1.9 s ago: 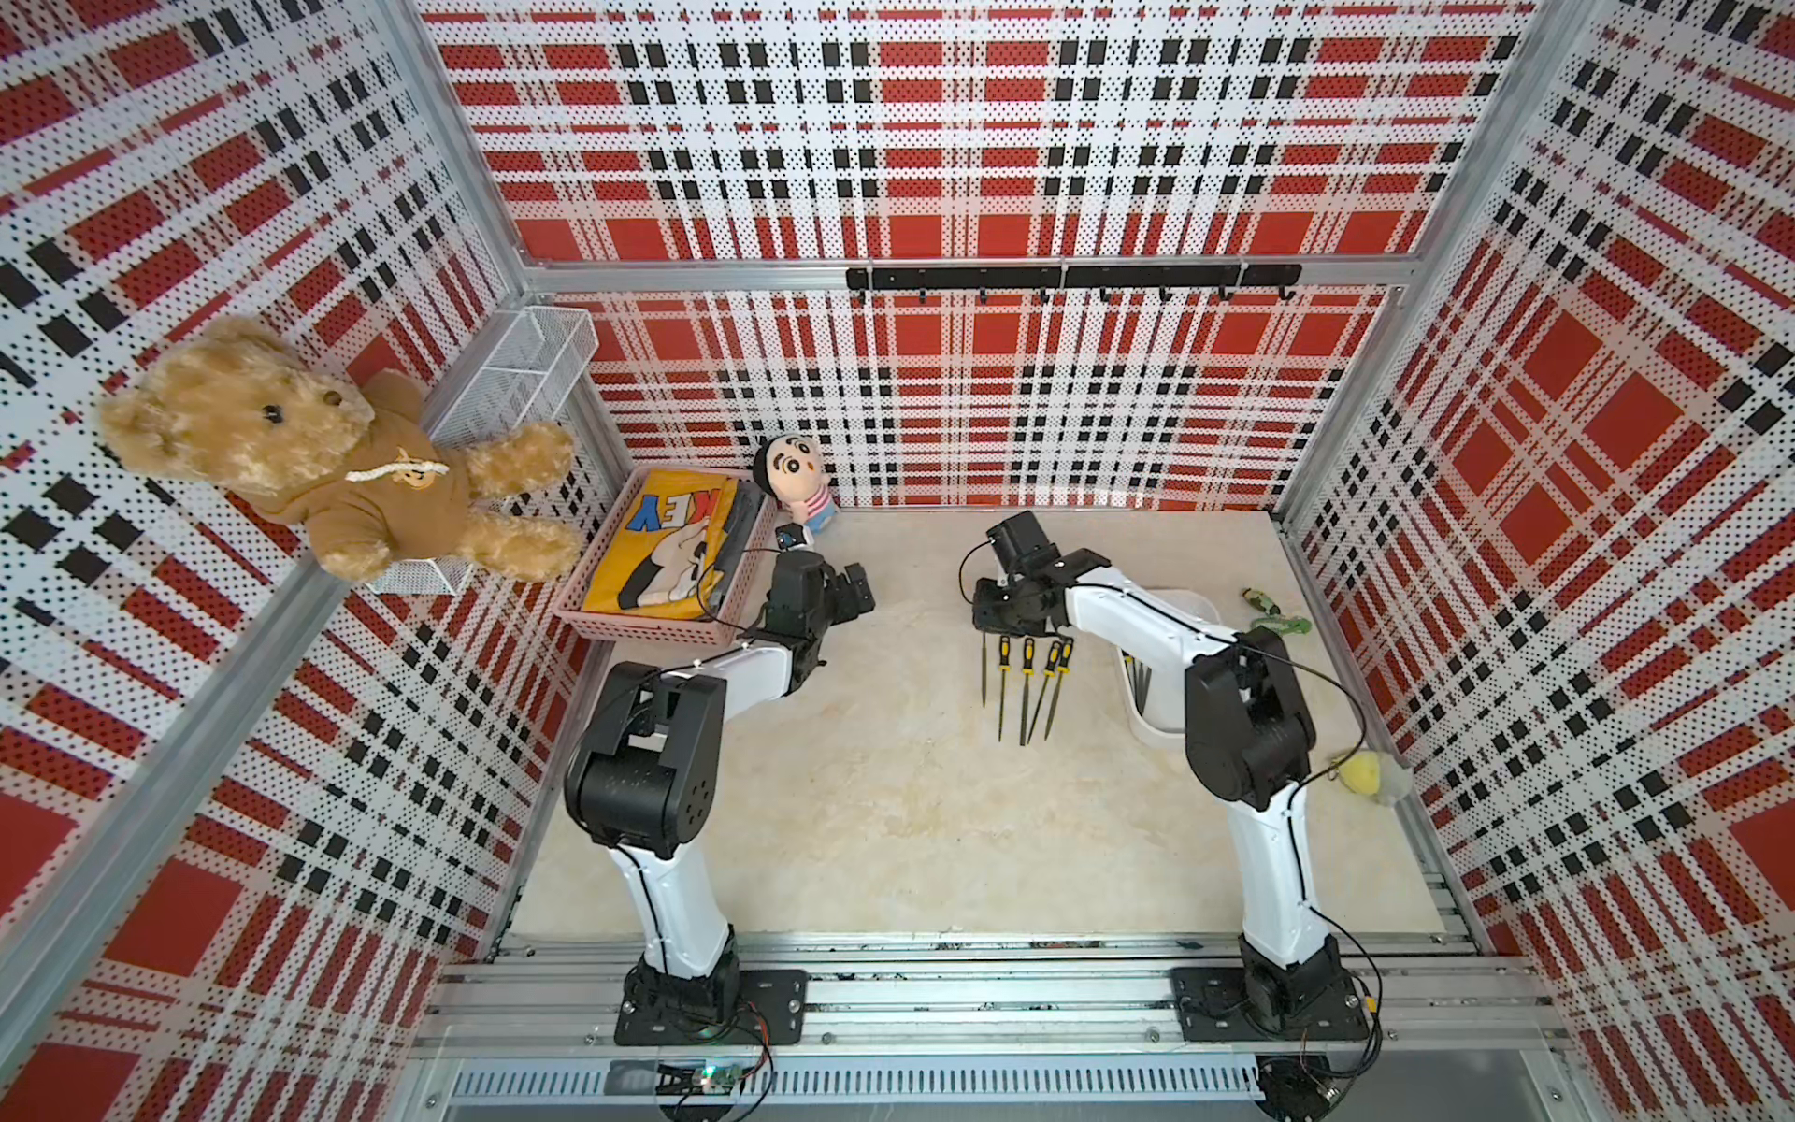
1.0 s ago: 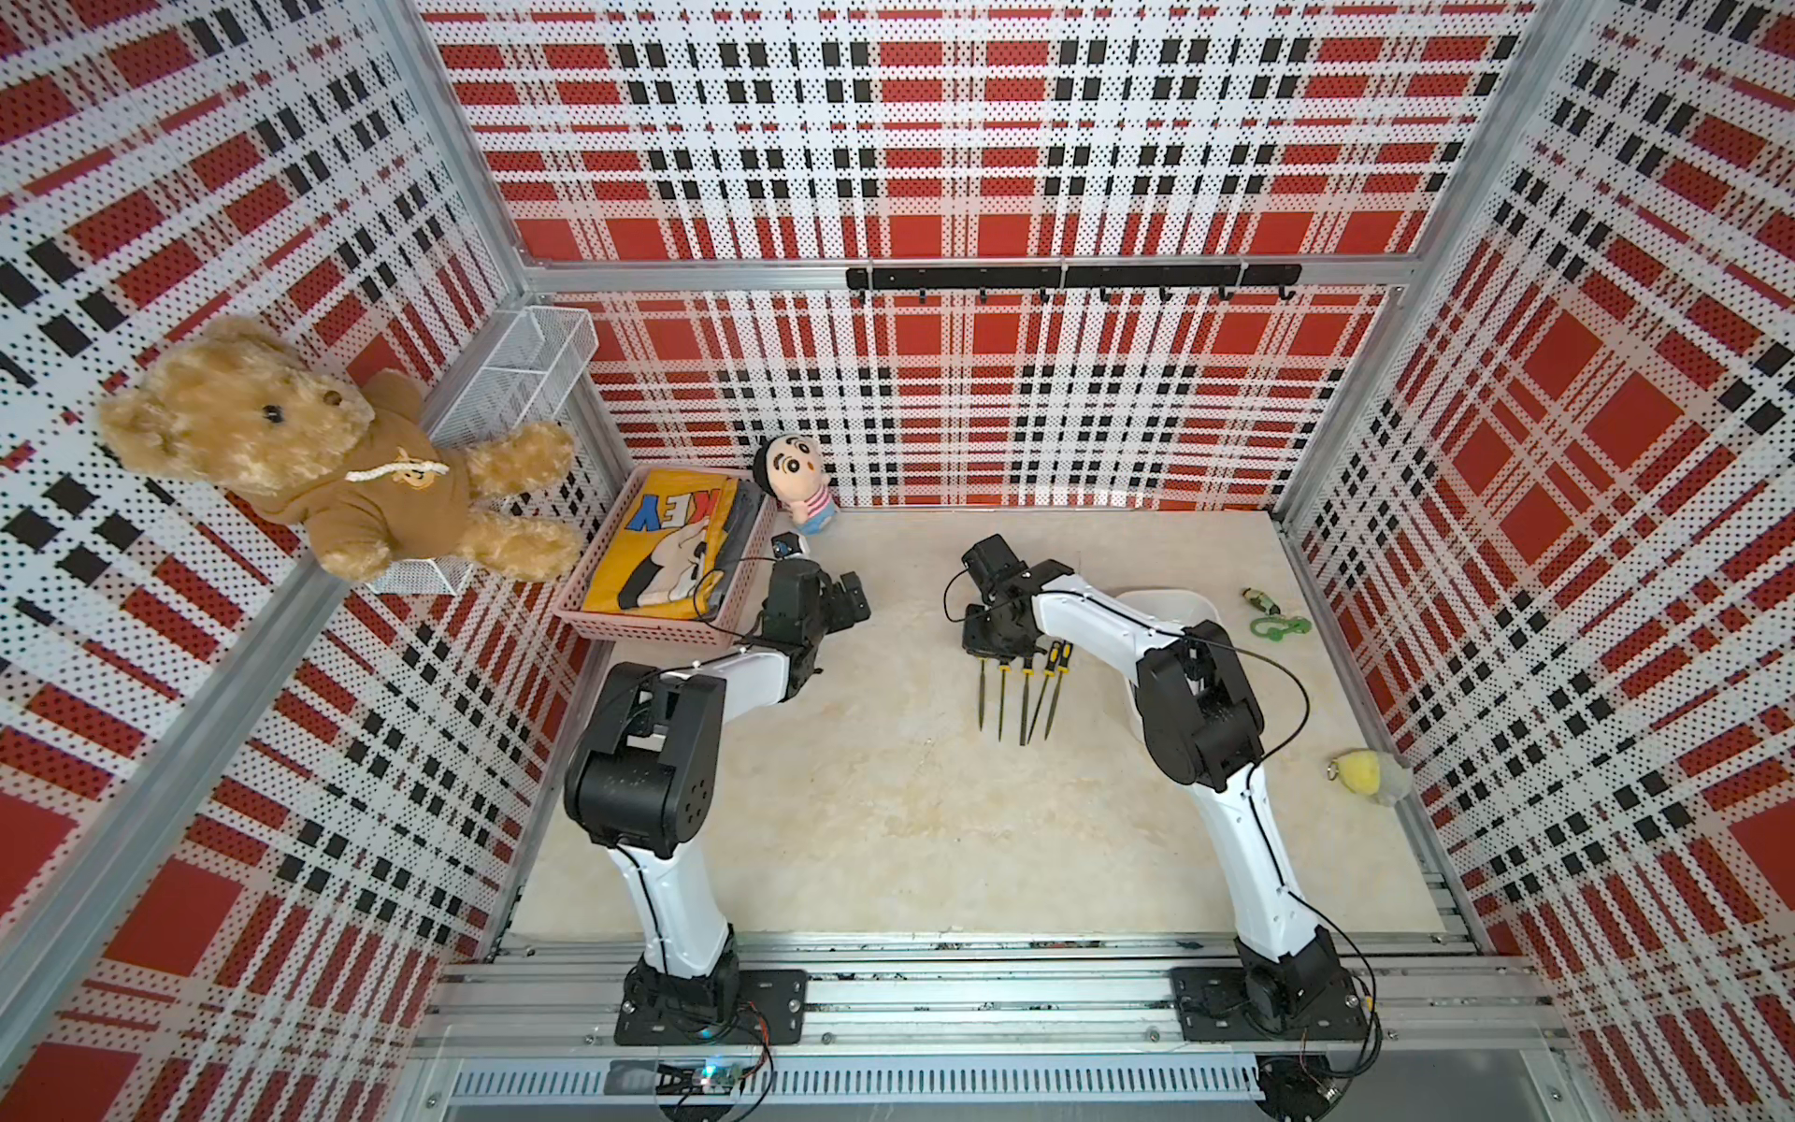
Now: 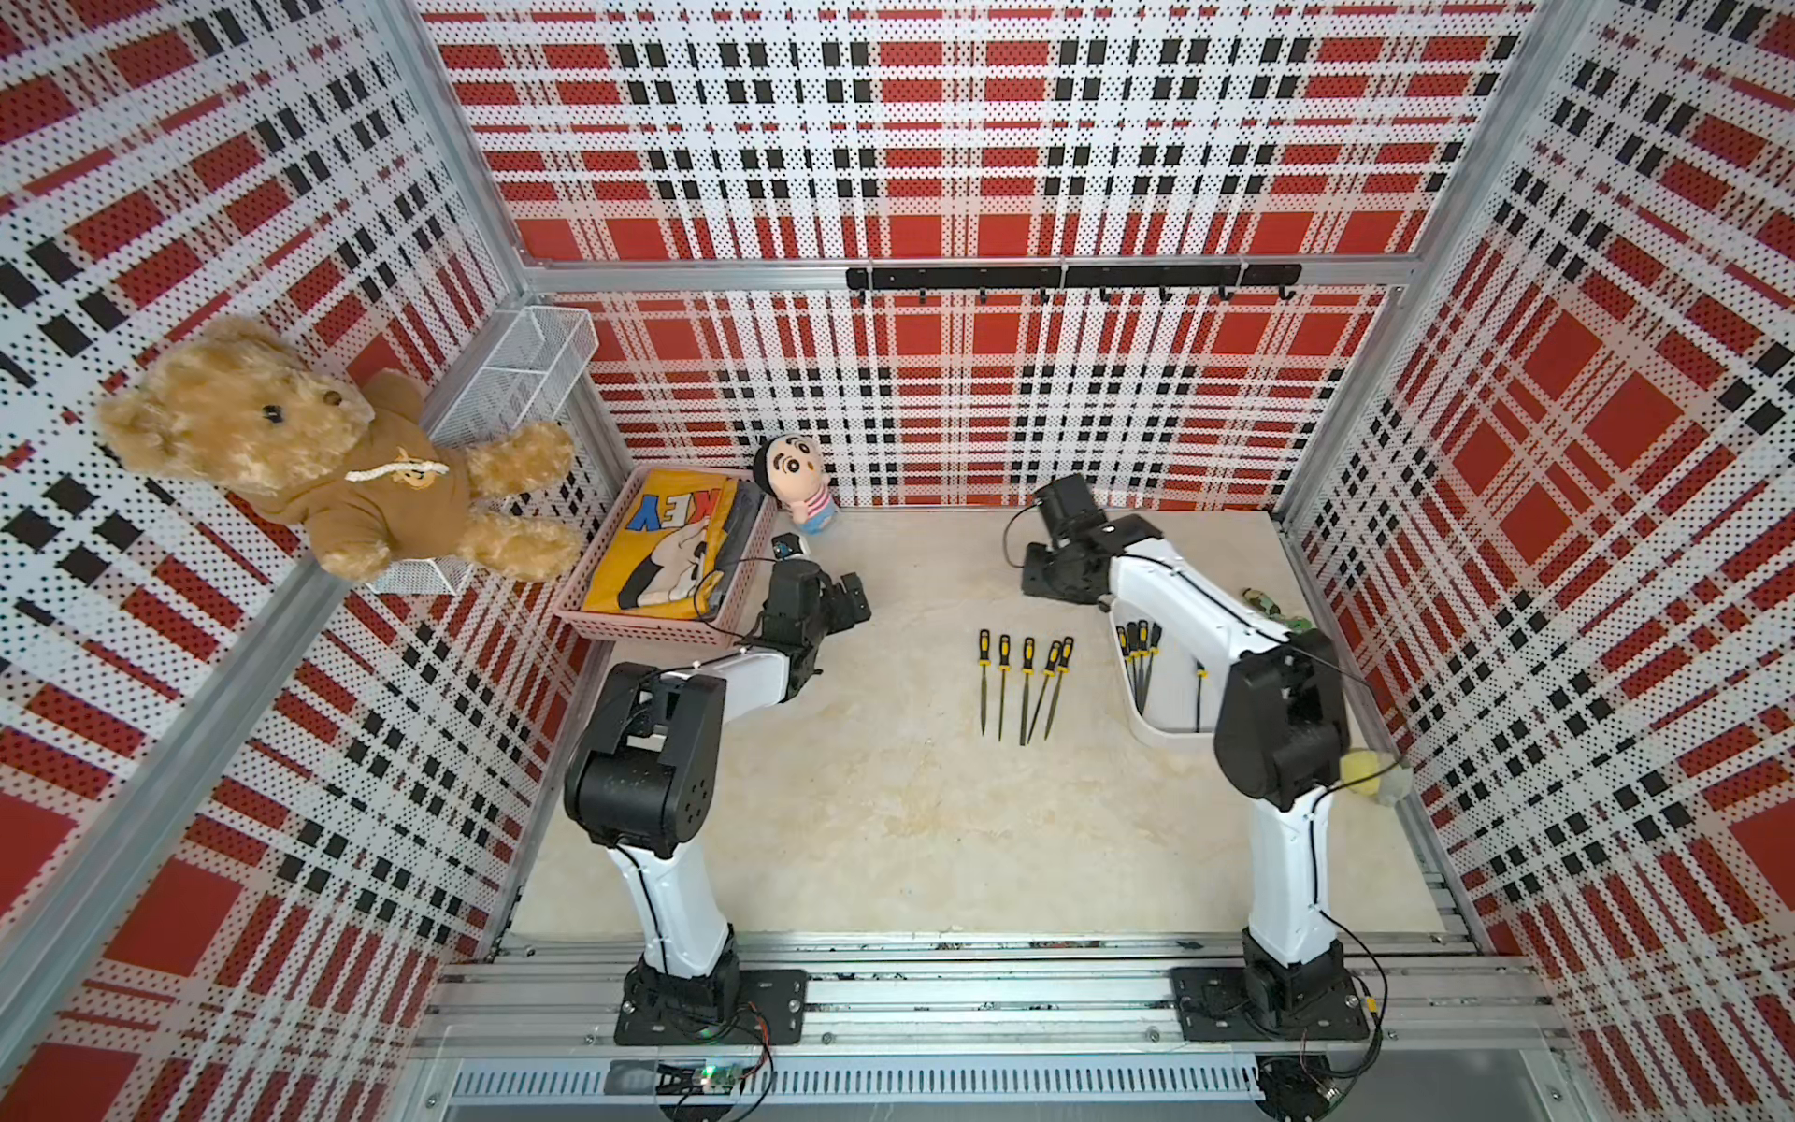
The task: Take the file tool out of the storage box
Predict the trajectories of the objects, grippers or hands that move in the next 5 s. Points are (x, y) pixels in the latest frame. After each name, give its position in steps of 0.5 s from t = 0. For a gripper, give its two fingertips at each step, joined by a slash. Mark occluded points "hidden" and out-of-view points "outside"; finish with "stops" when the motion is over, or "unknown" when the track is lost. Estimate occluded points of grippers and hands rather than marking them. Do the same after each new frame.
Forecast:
file with black and yellow handle: (1139, 668) (1139, 668) (1139, 668) (1139, 668) (1139, 668) (1140, 668) (1144, 668) (1144, 668) (1099, 583) (970, 662) (959, 656)
robot's right gripper: (1030, 582)/(1054, 586) (1169, 643)/(1194, 650) (1159, 632)/(1182, 638) (1152, 624)/(1168, 629) (1140, 627)/(1155, 631) (1139, 629)/(1152, 632) (1138, 632)/(1152, 633) (1139, 638)/(1151, 640) (1092, 555)/(1105, 556) (966, 619)/(977, 621) (956, 620)/(967, 622)

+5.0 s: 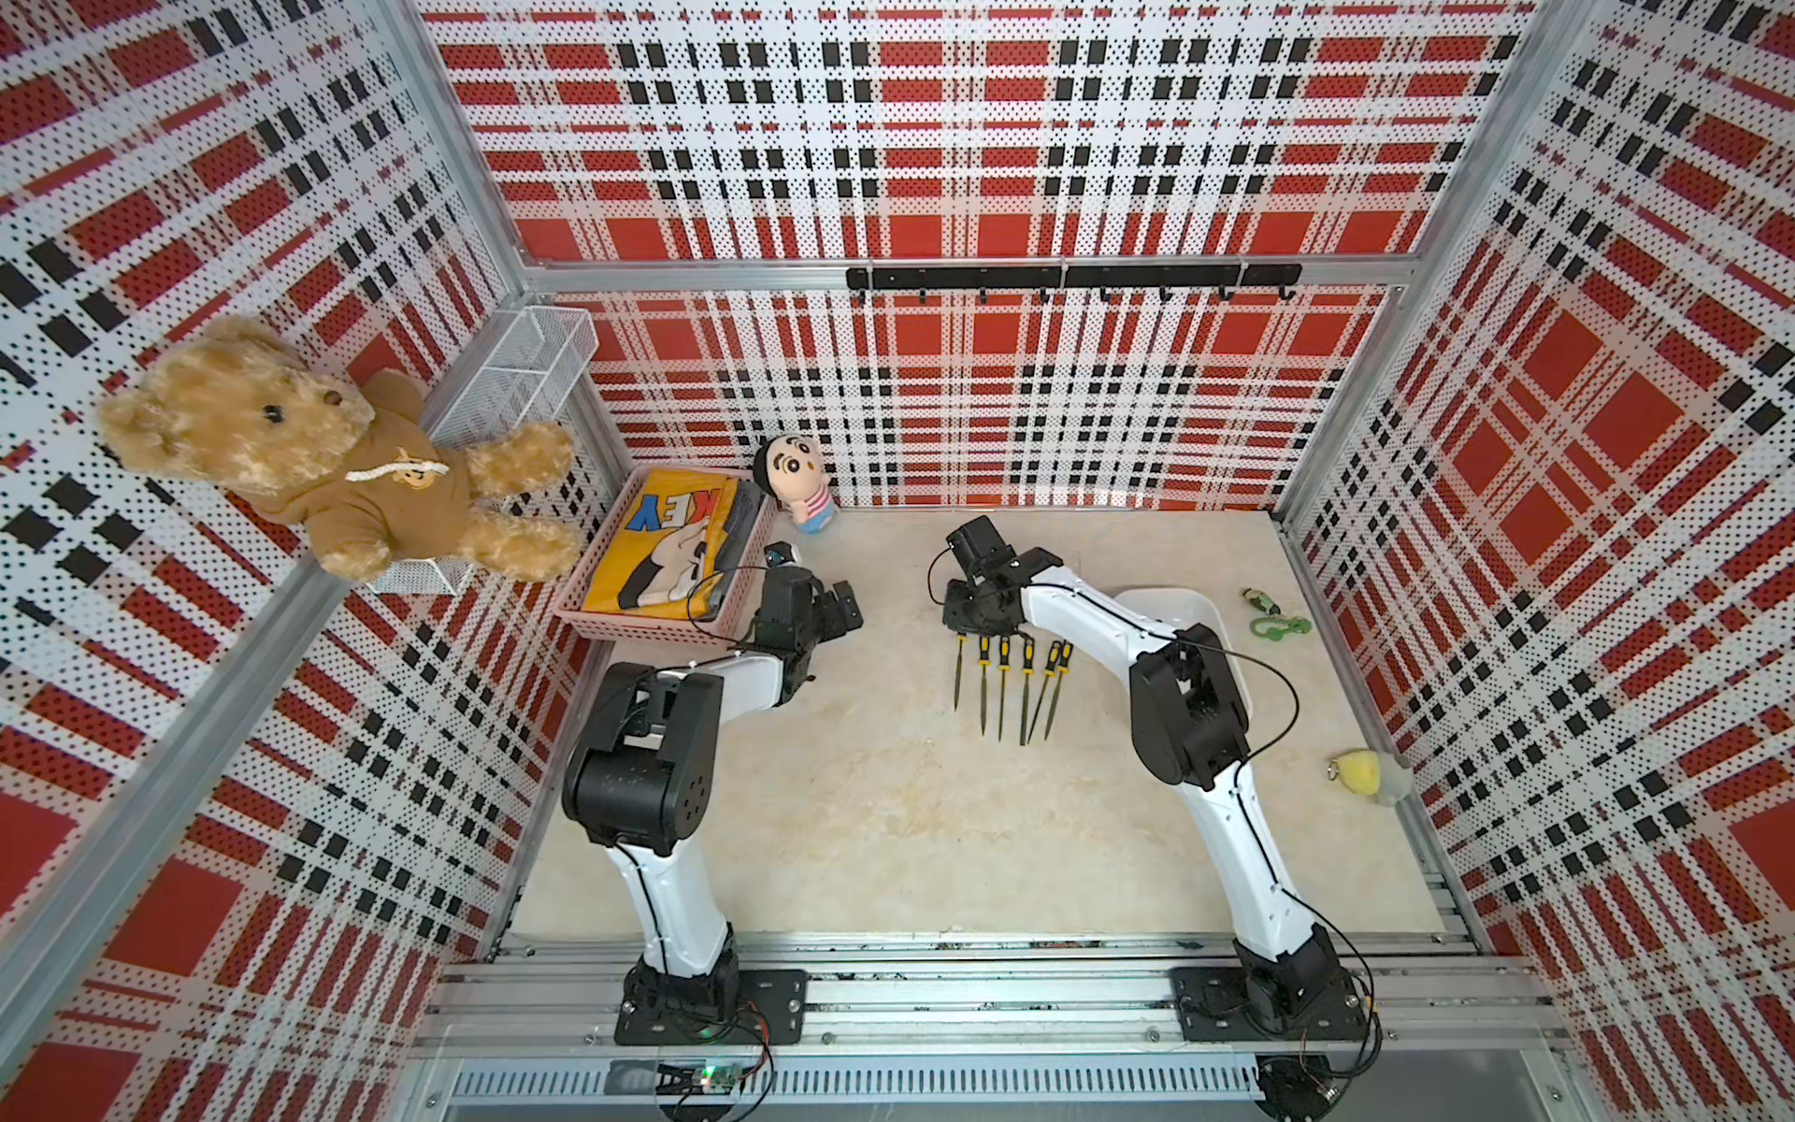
file with black and yellow handle: hidden hidden hidden hidden (1172, 670) (1172, 670) (1171, 670) (1155, 658) (1107, 607) (1003, 633) (940, 663)
robot's right gripper: (956, 620)/(967, 622) (950, 640)/(962, 641) (956, 644)/(967, 645) (952, 644)/(973, 645) (1032, 536)/(1051, 541) (1142, 632)/(1171, 636) (1153, 636)/(1179, 638) (1159, 634)/(1168, 635) (1149, 575)/(1159, 577) (958, 604)/(967, 606) (937, 615)/(946, 617)

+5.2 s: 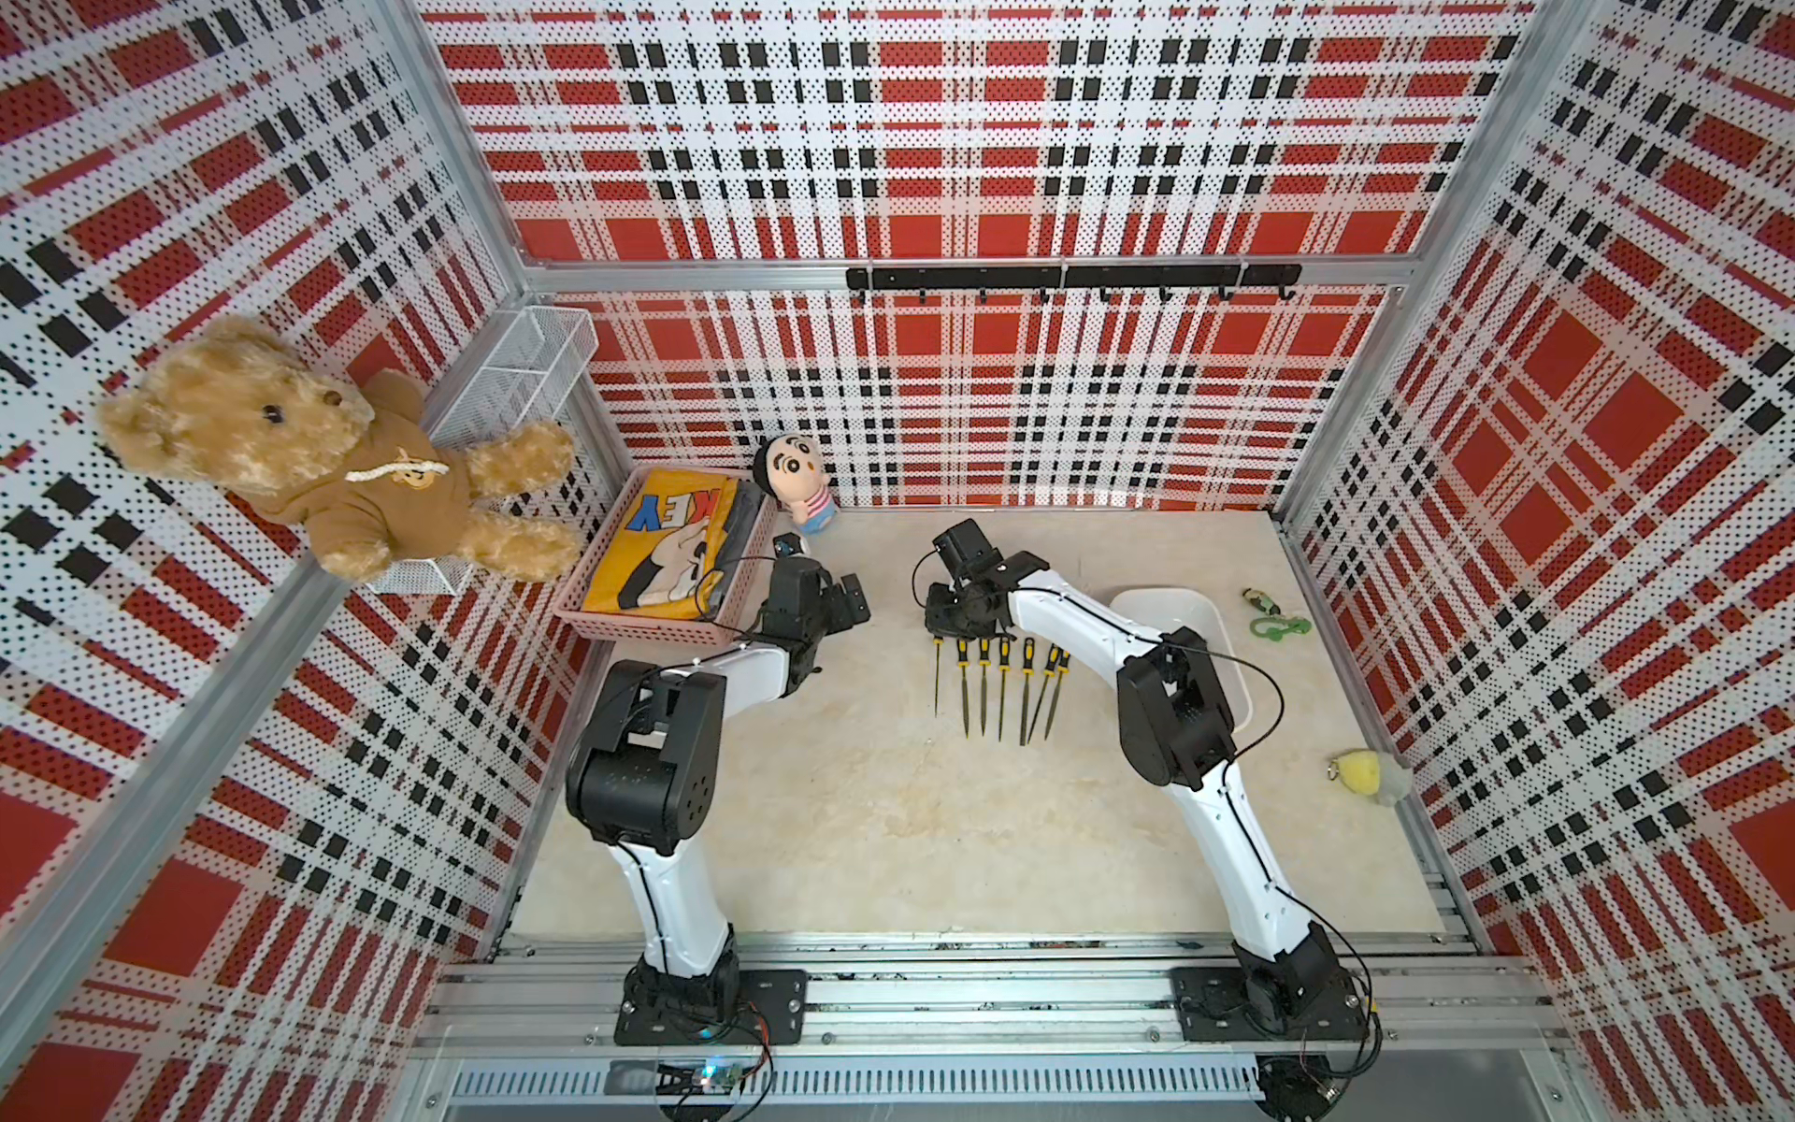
file with black and yellow handle: hidden (1200, 684) (1200, 684) hidden (1200, 684) (1200, 684) (1200, 684) (1184, 679) (1164, 673) (1158, 670) (1148, 670)
robot's right gripper: (932, 625)/(941, 627) (931, 642)/(941, 644) (932, 648)/(951, 650) (927, 628)/(952, 630) (1116, 555)/(1137, 561) (1182, 647)/(1204, 651) (1190, 665)/(1211, 669) (1188, 658)/(1195, 659) (1157, 639)/(1181, 644) (1170, 641)/(1175, 642) (1143, 641)/(1159, 644)

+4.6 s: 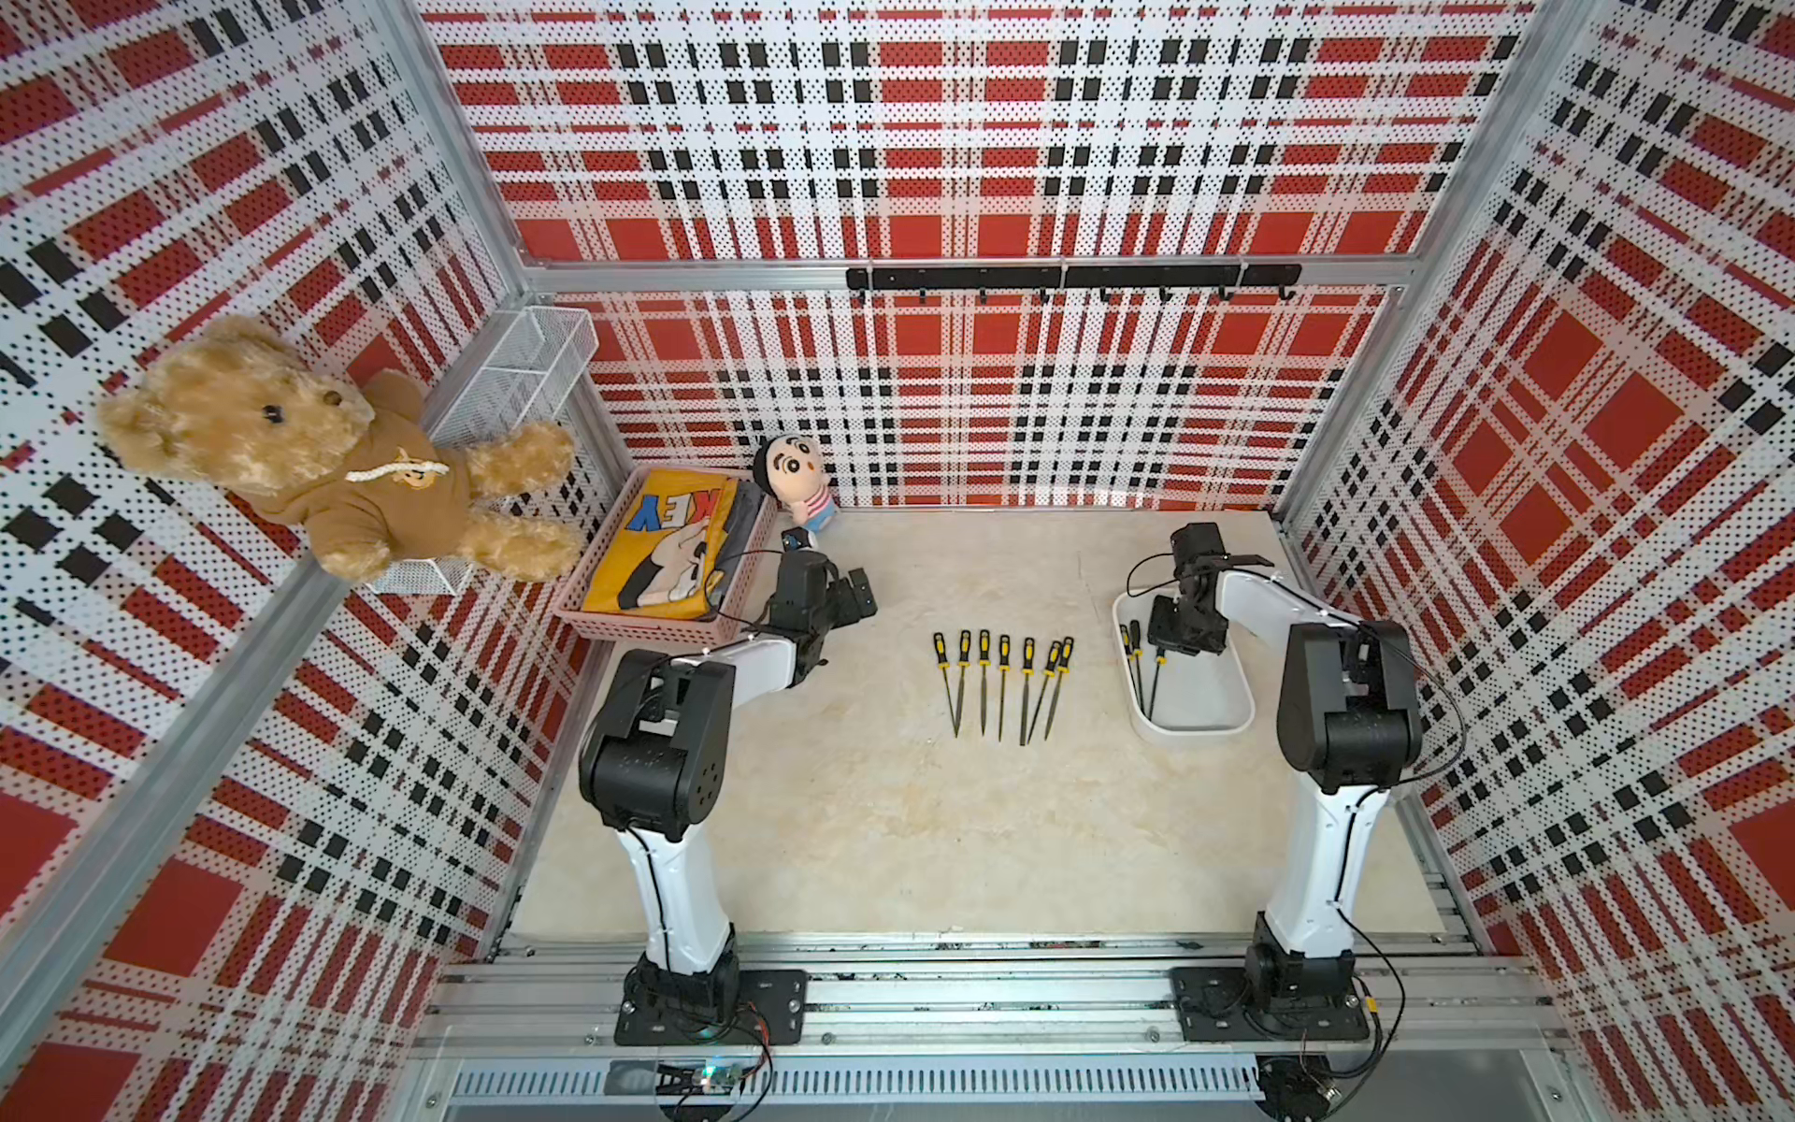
file with black and yellow handle: (1158, 670) (1144, 670) (1136, 670) (1136, 668) (1140, 658) (1082, 619) (967, 615) (917, 651) (917, 666) stops
robot's left gripper: (811, 596)/(867, 580) (810, 597)/(866, 581) (810, 597)/(866, 581) (809, 598)/(865, 582) (809, 599)/(865, 583) (806, 598)/(862, 581) (776, 602)/(831, 580) stops
robot's right gripper: (1169, 645)/(1172, 645) (1141, 640)/(1158, 644) (1130, 622)/(1147, 625) (1127, 634)/(1144, 636) (1135, 643)/(1145, 644) (1109, 553)/(1119, 555) (938, 595)/(947, 596) (907, 620)/(916, 621) (908, 642)/(917, 644) stops

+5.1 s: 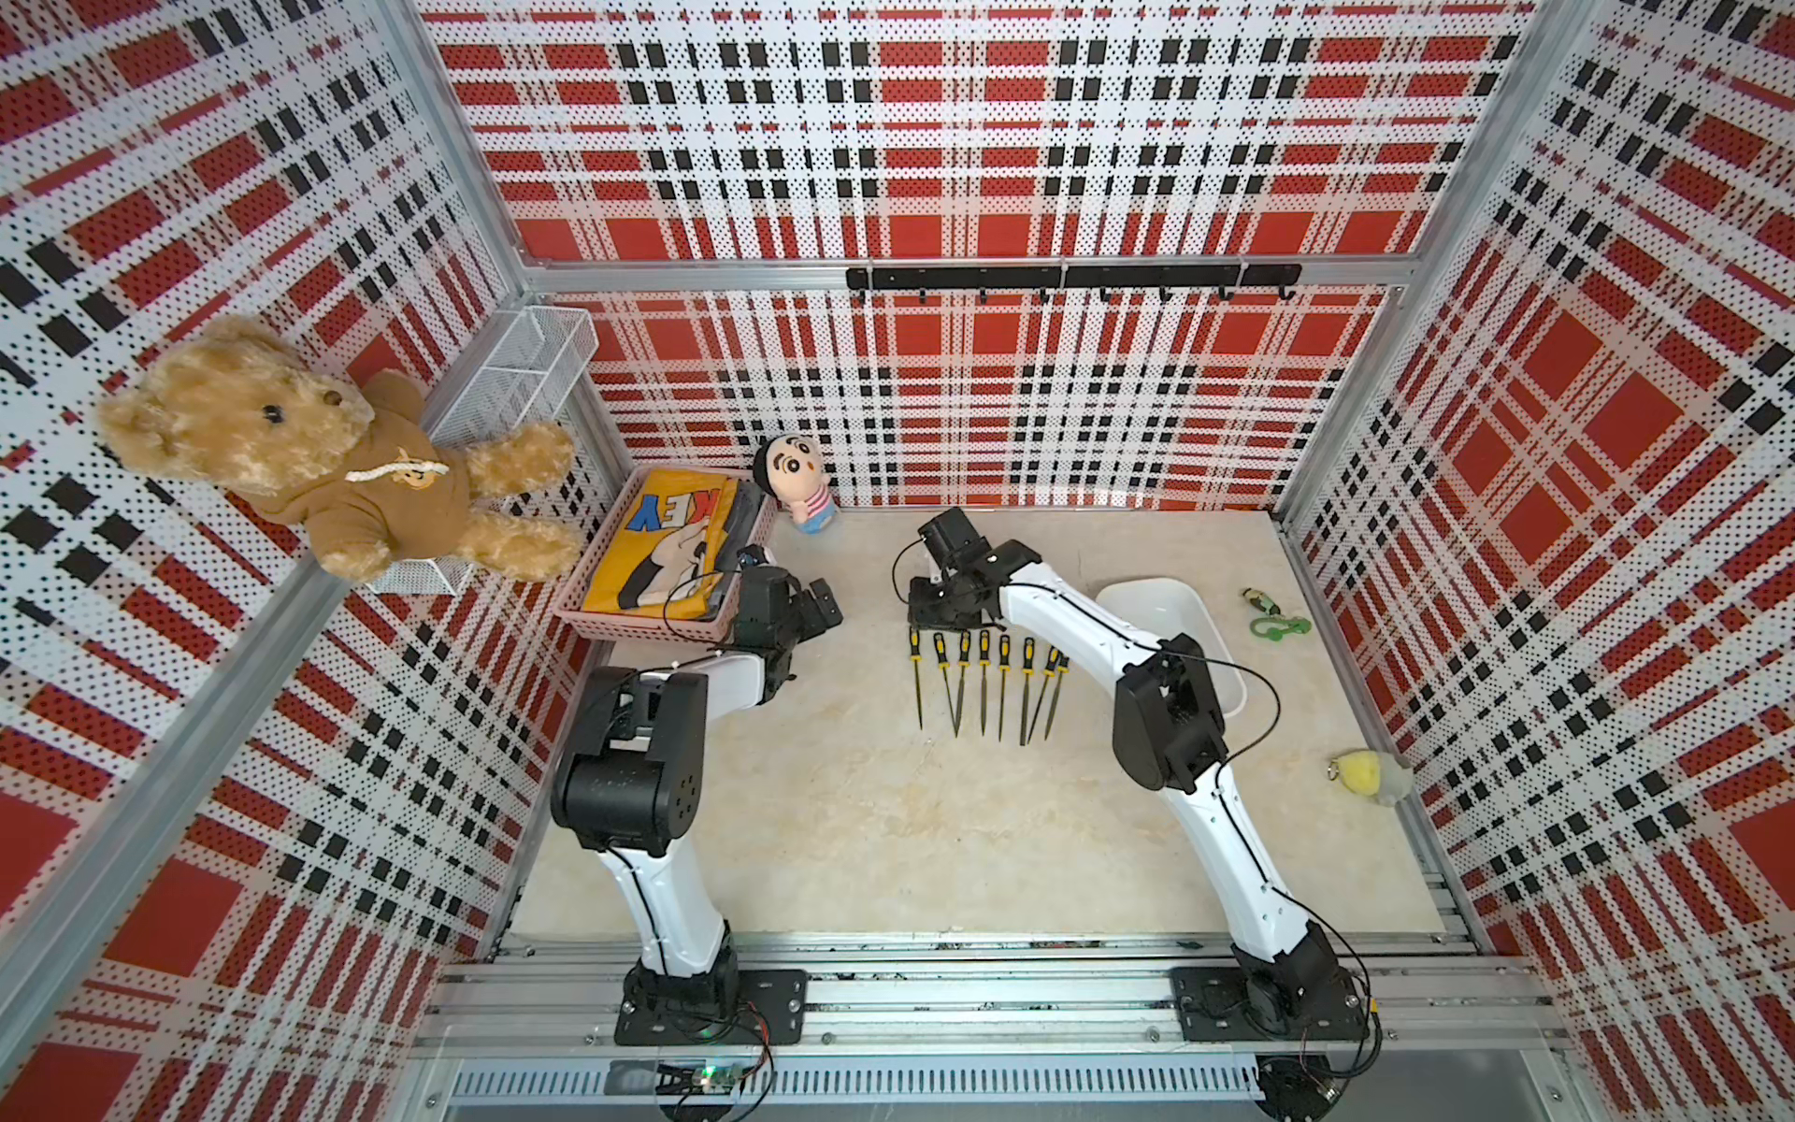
file with black and yellow handle: hidden (1125, 662) (1125, 662) (1130, 663) (1144, 664) (1154, 665) (1145, 665) (1147, 665) (1143, 651) (1088, 627) (946, 639)
robot's right gripper: (913, 615)/(932, 617) (1114, 562)/(1130, 566) (1116, 626)/(1135, 627) (1116, 631)/(1134, 632) (1118, 631)/(1133, 632) (1128, 630)/(1146, 631) (1131, 637)/(1151, 638) (1140, 635)/(1151, 635) (1140, 635)/(1150, 635) (1101, 558)/(1110, 559) (922, 593)/(930, 595)

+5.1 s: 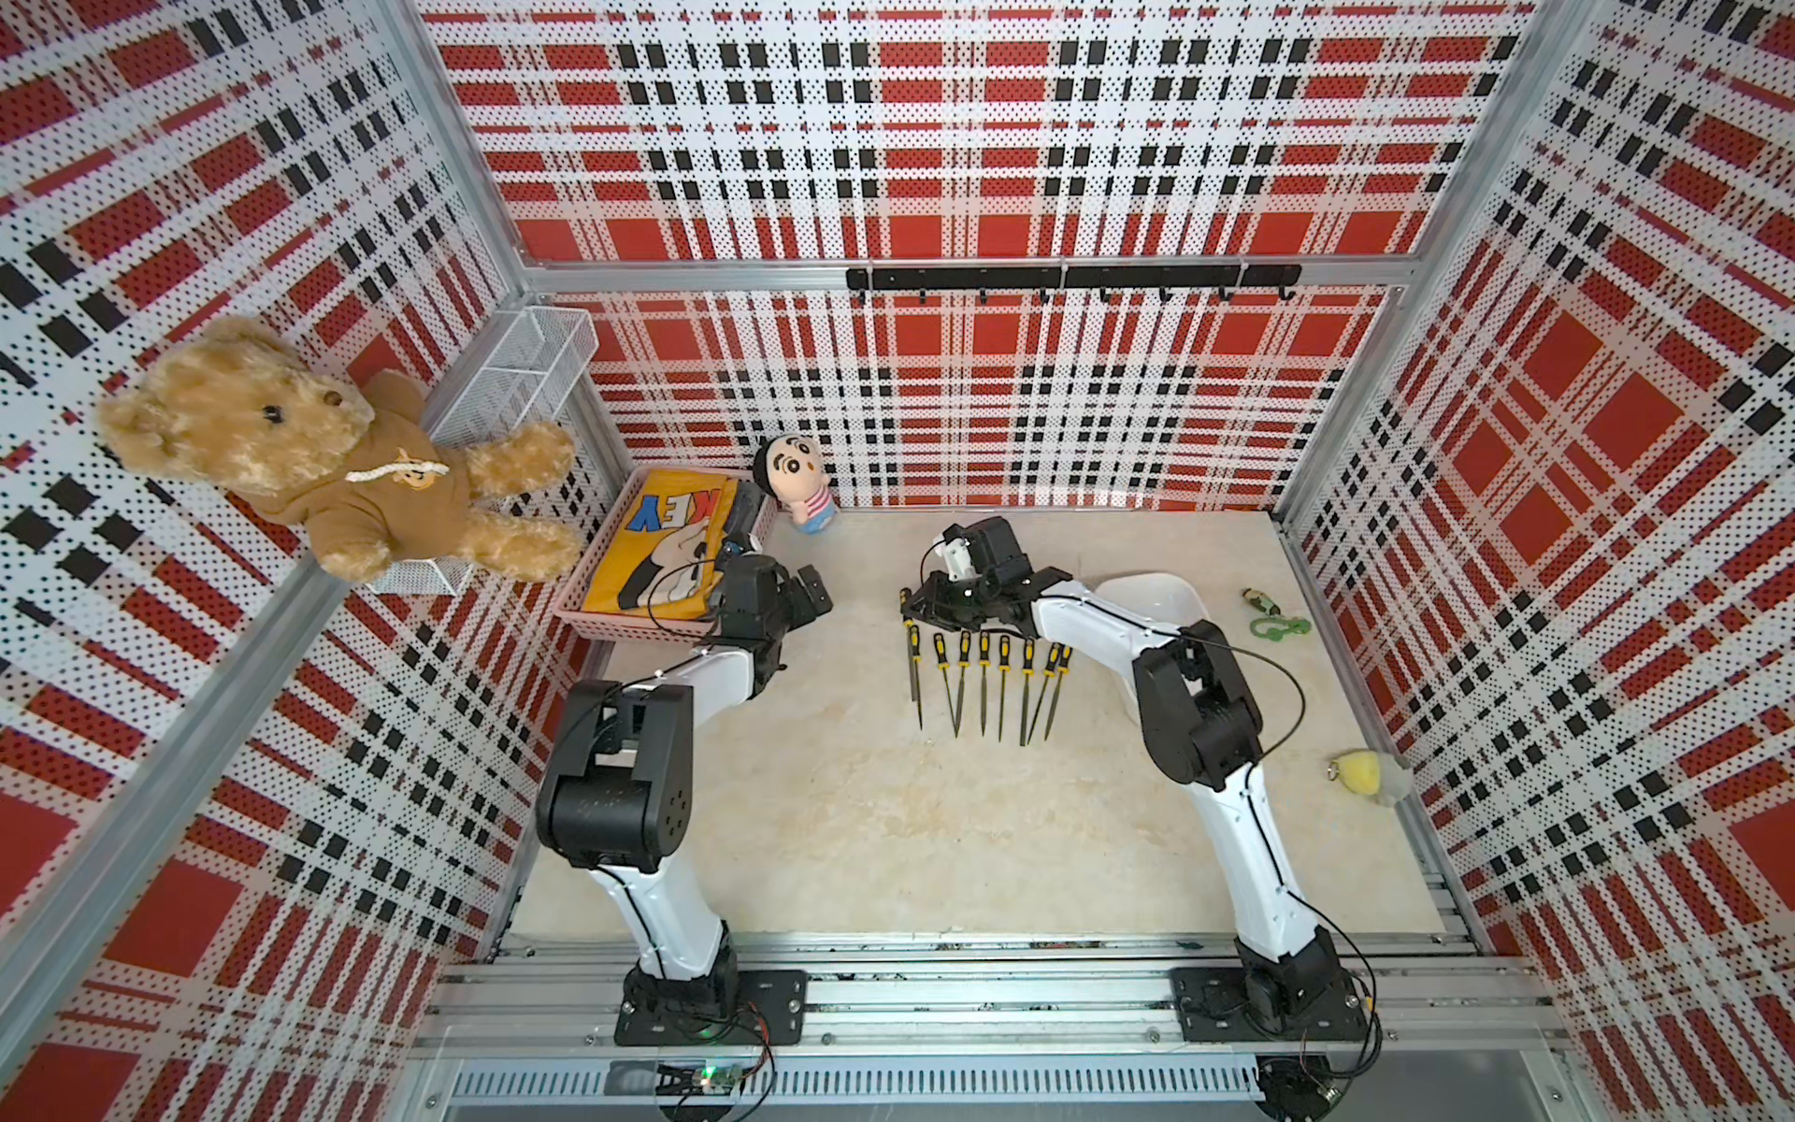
robot's left gripper: (761, 601)/(816, 576) (753, 614)/(808, 588) (753, 612)/(808, 587) (758, 609)/(813, 585) (797, 603)/(853, 585) stops
robot's right gripper: (904, 607)/(911, 610) (882, 617)/(888, 619) (878, 633)/(891, 638) (878, 606)/(897, 611) (1058, 506)/(1077, 512) (1110, 620)/(1132, 625) (1106, 629)/(1128, 632) (1125, 622)/(1146, 625) (1116, 593)/(1140, 597) (1113, 615)/(1134, 620) (1121, 622)/(1132, 624)

